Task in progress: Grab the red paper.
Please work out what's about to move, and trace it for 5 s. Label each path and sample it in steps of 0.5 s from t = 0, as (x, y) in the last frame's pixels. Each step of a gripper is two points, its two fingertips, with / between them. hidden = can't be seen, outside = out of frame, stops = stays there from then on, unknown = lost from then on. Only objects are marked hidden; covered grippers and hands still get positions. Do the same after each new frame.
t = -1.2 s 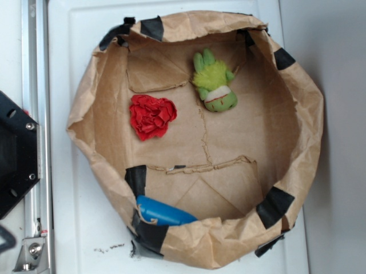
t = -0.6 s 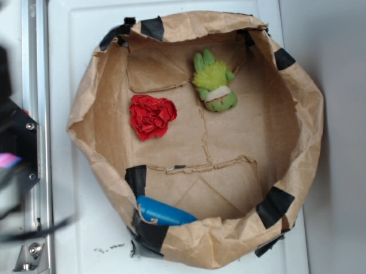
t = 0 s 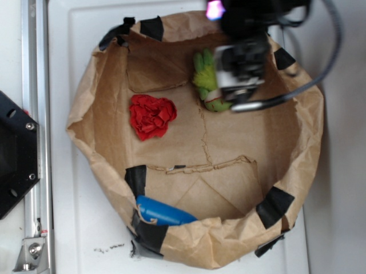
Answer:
black robot gripper: (230, 77)/(236, 27) (240, 117)/(250, 63) (210, 135)/(220, 80) (176, 150)/(186, 93) (151, 167)/(160, 106) (150, 164)/(158, 103) (143, 148)/(149, 91) (149, 134)/(153, 79) (157, 131)/(161, 78) (160, 142)/(165, 92) (155, 142)/(160, 101)

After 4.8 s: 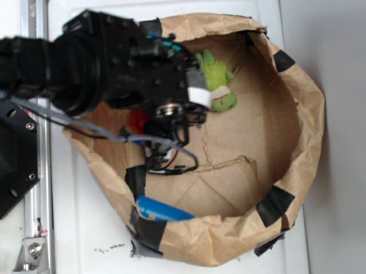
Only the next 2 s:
crumpled red paper: (150, 118) (147, 116) (166, 103) (184, 91) (196, 83)
black robot gripper: (159, 146)/(164, 98) (156, 135)/(160, 102) (179, 124)/(184, 89) (203, 112)/(208, 76) (217, 106)/(222, 68)

